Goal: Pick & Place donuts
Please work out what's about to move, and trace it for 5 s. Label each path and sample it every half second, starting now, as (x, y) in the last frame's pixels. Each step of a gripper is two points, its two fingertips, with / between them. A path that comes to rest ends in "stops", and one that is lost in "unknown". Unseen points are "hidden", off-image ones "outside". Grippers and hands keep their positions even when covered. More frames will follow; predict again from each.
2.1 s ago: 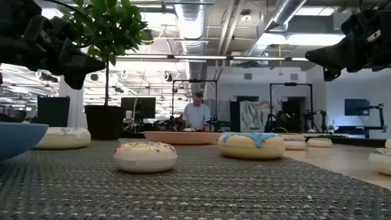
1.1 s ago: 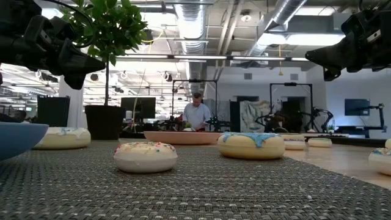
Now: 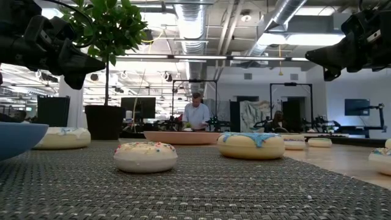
robot's left gripper: (104, 67)/(104, 67) (104, 67)/(104, 67) (107, 28)/(107, 28) outside (154, 19)/(154, 19) (164, 46)/(165, 45) (125, 85)/(132, 83) (90, 105)/(89, 107) (72, 126)/(67, 129) (73, 134)/(68, 137) (65, 138)/(57, 140)

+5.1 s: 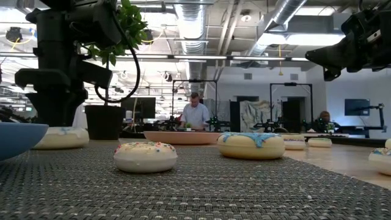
large donut with pale blue icing: (59, 138) (60, 138) (62, 138) (63, 138) (68, 130) (79, 113) (103, 59) (18, 47) hidden hidden hidden
robot's left gripper: (66, 138)/(59, 140) (71, 137)/(64, 140) (71, 137)/(64, 140) (72, 137)/(66, 139) (71, 137)/(67, 139) (86, 117)/(86, 117) (98, 74)/(103, 65) outside outside outside outside

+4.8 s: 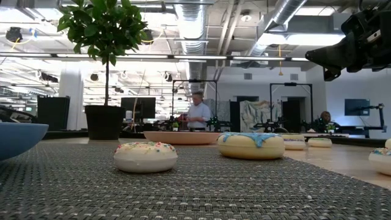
robot's left gripper: outside outside outside (17, 42)/outside (153, 58)/(152, 56) (205, 49)/(208, 46) (219, 40)/(219, 40) (217, 65)/(217, 65) (159, 55)/(159, 55) (140, 50)/(139, 50) (139, 51)/(139, 51)
robot's right gripper: (306, 58)/(306, 58) (306, 58)/(306, 58) (306, 58)/(306, 58) (306, 58)/(306, 58) (306, 58)/(306, 58) (306, 58)/(306, 58) (306, 58)/(306, 58) (304, 49)/(304, 49) (275, 56)/(275, 56) (307, 97)/(309, 97) (316, 115)/(333, 114)

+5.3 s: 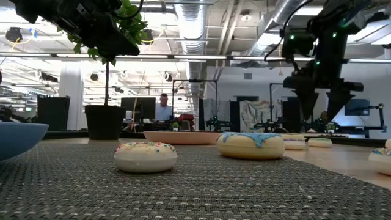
small cream donut with sprinkles: (320, 142) (320, 142) (320, 142) (320, 142) (315, 136) (238, 65) (211, 99) (190, 124) (190, 128) (190, 133) hidden
robot's left gripper: (140, 52)/(140, 52) (140, 53)/(140, 53) (140, 53)/(140, 53) (140, 52)/(140, 52) (140, 52)/(140, 52) (140, 50)/(140, 50) (132, 31)/(132, 31) (130, 35)/(130, 35) stops
robot's right gripper: (307, 121)/(329, 120) (306, 139)/(328, 138) (310, 142)/(328, 140) (314, 142)/(327, 141) (305, 132)/(317, 133) (227, 58)/(234, 67) (195, 103)/(204, 106) (185, 120)/(194, 122) (184, 120)/(195, 124) (184, 120)/(196, 124) (185, 97)/(196, 101)

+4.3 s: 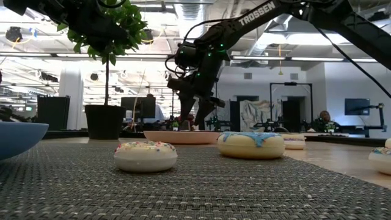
robot's left gripper: (128, 35)/(128, 35) (128, 35)/(128, 35) (128, 33)/(128, 33) (128, 33)/(128, 33) (129, 33)/(129, 33) (129, 33)/(129, 33) (129, 33)/(129, 33) (129, 33)/(129, 33) (129, 33)/(129, 33) (156, 31)/(156, 31) (220, 16)/(220, 16)
robot's right gripper: (184, 120)/(195, 124) (184, 113)/(196, 117) (199, 75)/(208, 82) (240, 71)/(249, 80) (276, 84)/(288, 93) (297, 86)/(311, 97) (300, 79)/(316, 91) (315, 84)/(323, 94) (317, 72)/(320, 80) (317, 68)/(317, 69) (318, 69)/(318, 69)

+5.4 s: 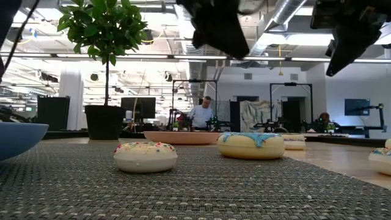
robot's left gripper: (245, 58)/(249, 54) (252, 100)/(262, 95) (248, 123)/(257, 121) (245, 134)/(253, 135) (244, 135)/(252, 135) (243, 133)/(252, 136) (243, 133)/(253, 136) (246, 148)/(256, 151) (248, 146)/(258, 150) (250, 138)/(259, 140) (248, 123)/(256, 123)

